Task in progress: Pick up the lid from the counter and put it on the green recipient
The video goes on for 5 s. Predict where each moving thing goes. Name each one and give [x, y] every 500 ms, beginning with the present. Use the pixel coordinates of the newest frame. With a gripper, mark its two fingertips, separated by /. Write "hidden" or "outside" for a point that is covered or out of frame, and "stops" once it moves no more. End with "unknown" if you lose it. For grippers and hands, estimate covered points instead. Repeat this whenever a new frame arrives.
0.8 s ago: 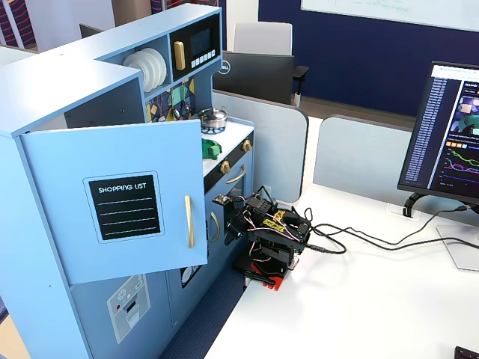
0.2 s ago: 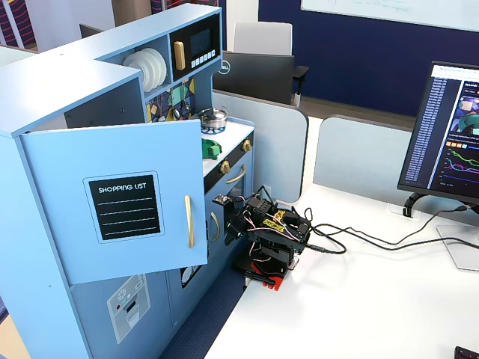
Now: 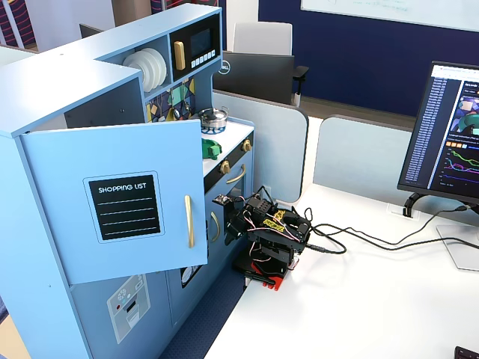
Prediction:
green lid: [206, 149] [206, 149] [206, 149] [206, 149] [206, 149] [206, 148] [205, 145] [204, 141] [182, 133] [162, 130] hidden
black robot gripper: [225, 244]/[228, 242] [225, 244]/[228, 242] [221, 215]/[224, 212] [214, 193]/[220, 189] [207, 172]/[217, 166] [202, 154]/[214, 147] [203, 148]/[211, 144] [205, 143]/[209, 140] [188, 137]/[192, 134] [173, 135]/[177, 132] [174, 144]/[178, 141]

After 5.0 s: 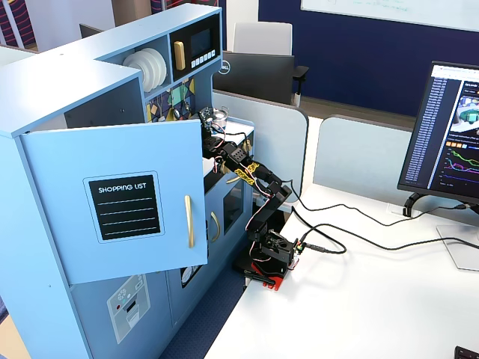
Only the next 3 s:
black robot gripper: [174, 144]/[178, 141] [177, 152]/[181, 149] [178, 154]/[186, 148] [180, 151]/[189, 144] [193, 173]/[200, 167] [210, 208]/[214, 204] [223, 238]/[225, 236]

